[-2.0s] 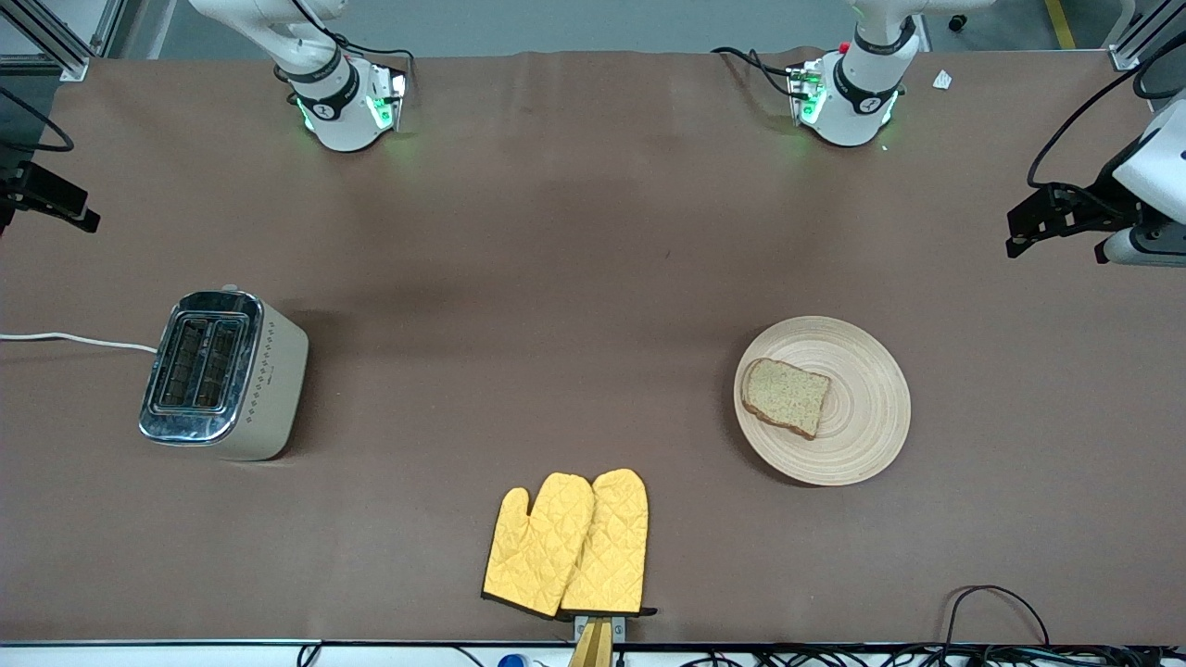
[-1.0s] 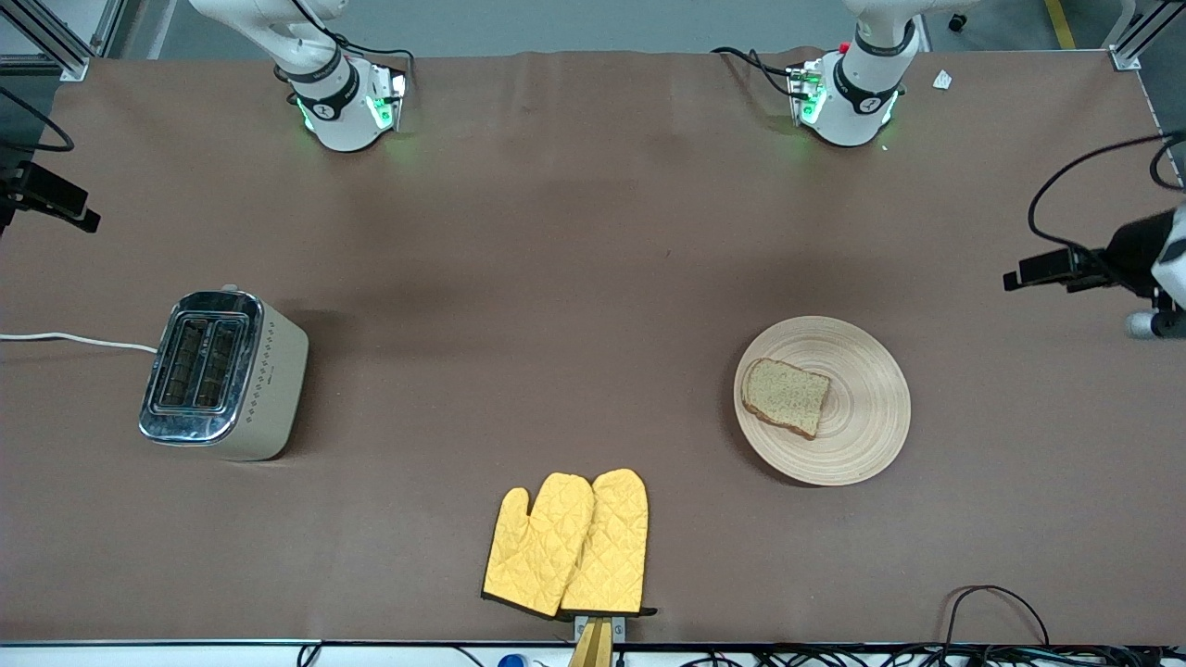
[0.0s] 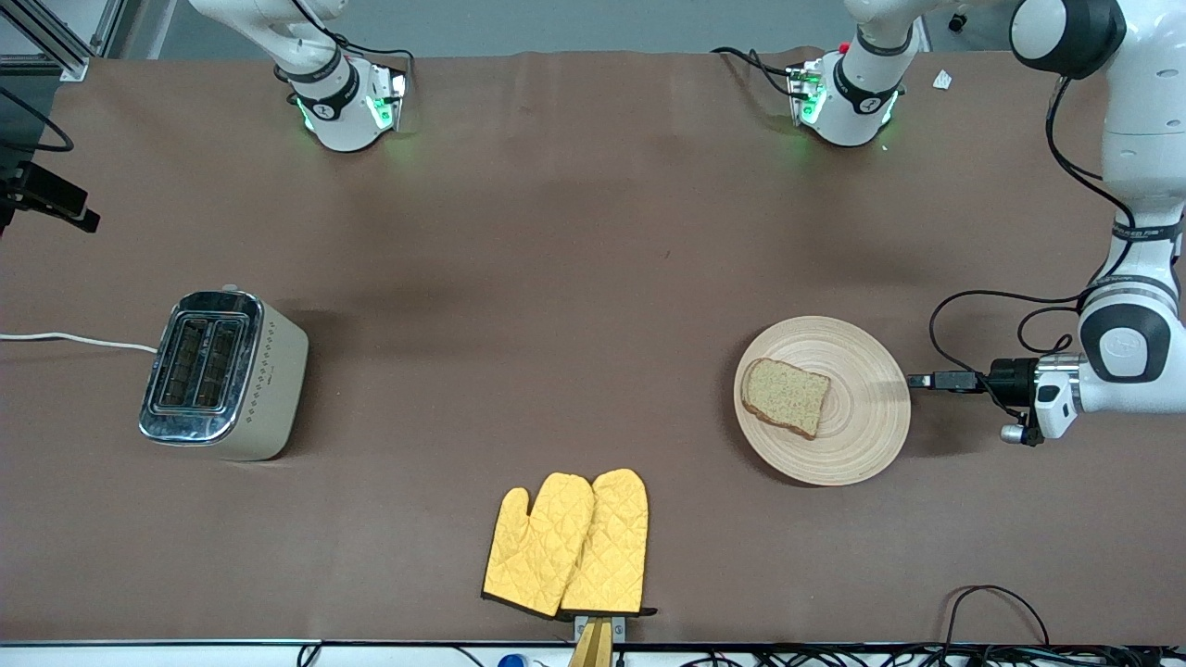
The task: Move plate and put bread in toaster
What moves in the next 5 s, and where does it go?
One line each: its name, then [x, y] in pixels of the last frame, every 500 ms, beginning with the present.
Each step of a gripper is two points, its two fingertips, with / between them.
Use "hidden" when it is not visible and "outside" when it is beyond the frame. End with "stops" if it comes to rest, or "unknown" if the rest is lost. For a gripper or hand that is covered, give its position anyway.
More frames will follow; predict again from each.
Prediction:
round wooden plate: [821, 400] [821, 400] [821, 400] [760, 394] [685, 385] [586, 395] [513, 402] [495, 398] [476, 393] stops
slice of bread: [786, 396] [786, 396] [786, 396] [726, 388] [652, 377] [554, 389] [482, 399] [464, 396] [446, 393] stops
robot's left gripper: [909, 381]/[927, 383] [887, 396]/[901, 397] [879, 394]/[883, 396] [866, 393]/[867, 395] [766, 388]/[767, 389] [648, 396]/[650, 397] [559, 389]/[563, 390] [536, 377]/[540, 378] [533, 379]/[540, 380] [571, 413]/[597, 419] [676, 436]/[708, 444]
robot's right gripper: [17, 217]/[95, 225] [17, 217]/[95, 225] [17, 217]/[95, 225] [17, 217]/[95, 225] [17, 217]/[95, 224] [17, 217]/[95, 224] [16, 217]/[94, 224] [16, 217]/[94, 225] [18, 217]/[95, 225] [32, 221]/[106, 226] [81, 239]/[153, 240]

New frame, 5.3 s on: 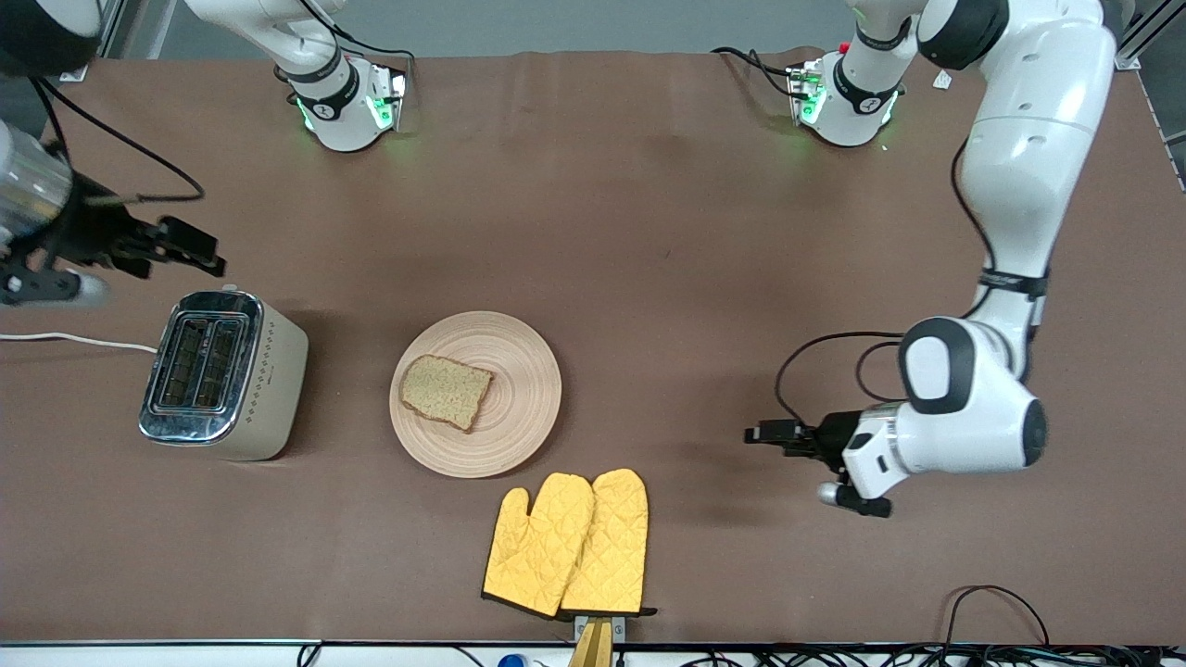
robot's left gripper: [743, 436]/[779, 448] [860, 409]/[913, 426] [967, 344]/[1037, 360] [979, 293]/[1057, 306] [980, 289]/[1058, 301] [996, 289]/[1076, 300] [1000, 287]/[1082, 298] [999, 283]/[1080, 293] [1015, 276]/[1099, 285] [1020, 277]/[1101, 277] [1009, 275]/[1087, 274]
robot's right gripper: [151, 270]/[219, 269] [258, 326]/[317, 329] [338, 360]/[392, 363] [378, 363]/[427, 371] [400, 359]/[443, 371] [399, 363]/[431, 373] [400, 366]/[427, 375] [403, 367]/[426, 375] [414, 371]/[419, 373] [415, 373]/[416, 373] [404, 363]/[406, 363]

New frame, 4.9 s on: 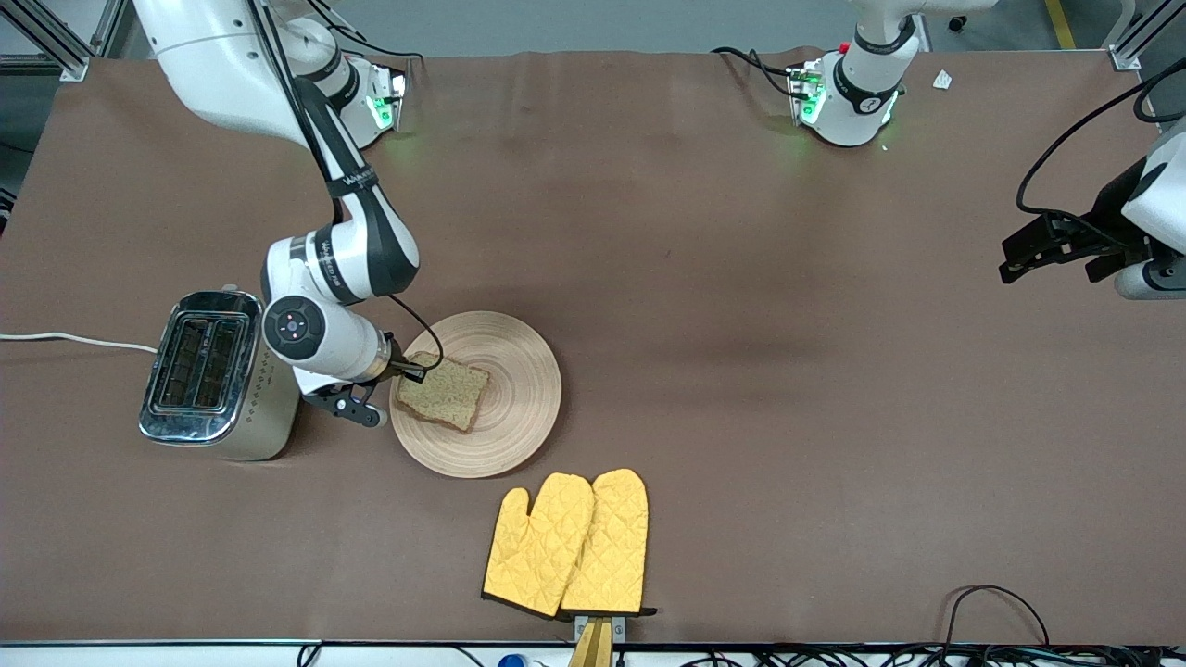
slice of bread: [441, 391] [402, 374] [323, 357] hidden hidden hidden hidden hidden hidden hidden hidden
robot's right gripper: [409, 367]/[410, 368] [369, 350]/[371, 350] [288, 330]/[290, 330] [197, 321]/[200, 321] [152, 323]/[155, 324] [138, 329]/[141, 330] [145, 333]/[148, 334] [159, 342]/[162, 342] [179, 343]/[182, 344] [198, 334]/[215, 337] [185, 332]/[250, 344]

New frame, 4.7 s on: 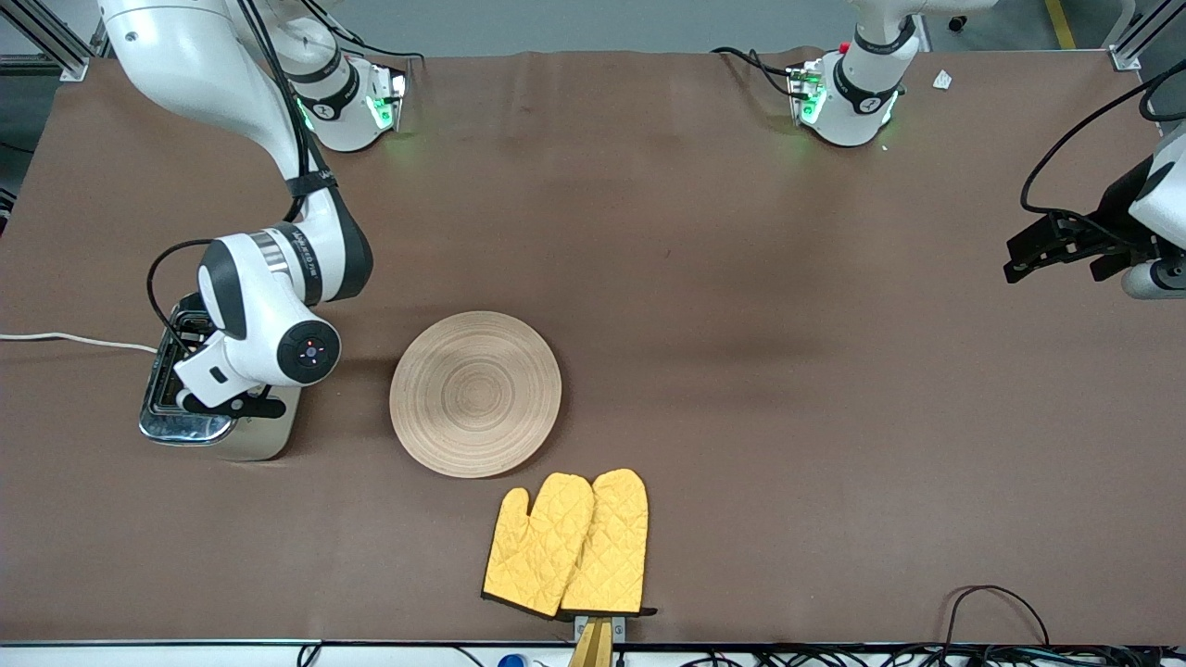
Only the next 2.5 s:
robot's right gripper: [189, 334]/[229, 340] [177, 325]/[246, 342] [161, 280]/[236, 305] [70, 253]/[149, 271] [43, 237]/[121, 241] [54, 214]/[129, 215]

